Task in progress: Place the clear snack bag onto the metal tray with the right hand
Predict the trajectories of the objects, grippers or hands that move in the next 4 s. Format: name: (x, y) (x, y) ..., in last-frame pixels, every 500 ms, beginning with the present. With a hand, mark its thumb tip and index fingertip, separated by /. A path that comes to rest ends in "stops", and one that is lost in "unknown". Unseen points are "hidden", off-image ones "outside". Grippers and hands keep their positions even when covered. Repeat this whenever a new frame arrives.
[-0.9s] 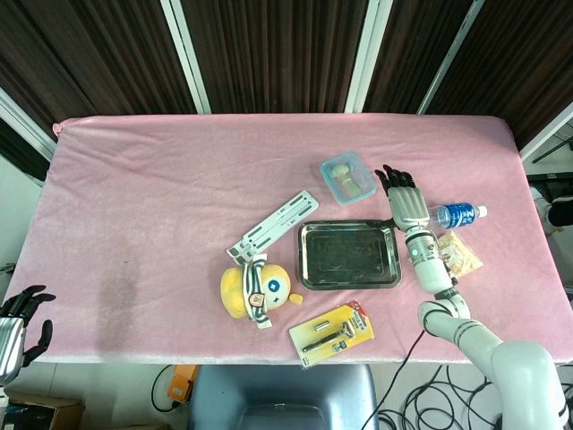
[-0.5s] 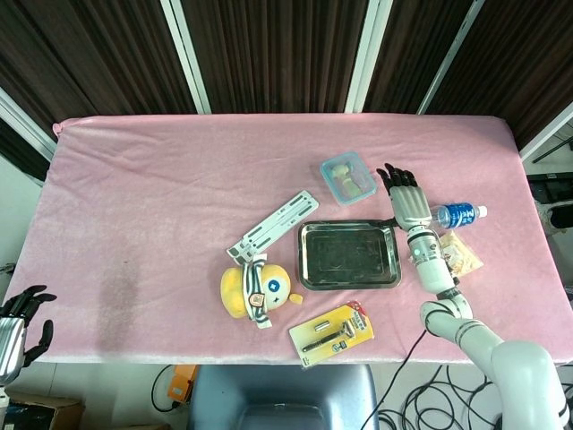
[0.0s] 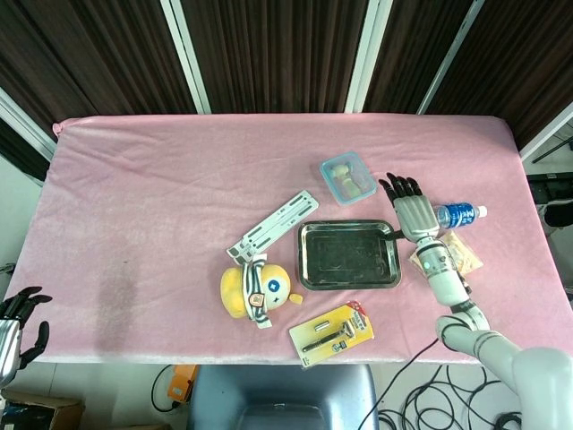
clear snack bag: (446, 260) (446, 260) (446, 260) (445, 259) (441, 257) (403, 245) (360, 243) (342, 250) (342, 250)
right robot hand: (379, 236)/(380, 180) (422, 271)/(419, 215) (451, 290)/(445, 235) (449, 284)/(441, 232) (439, 271)/(437, 236) (402, 256)/(404, 228) (365, 259)/(355, 208) (397, 263)/(399, 203) (452, 299)/(464, 239)

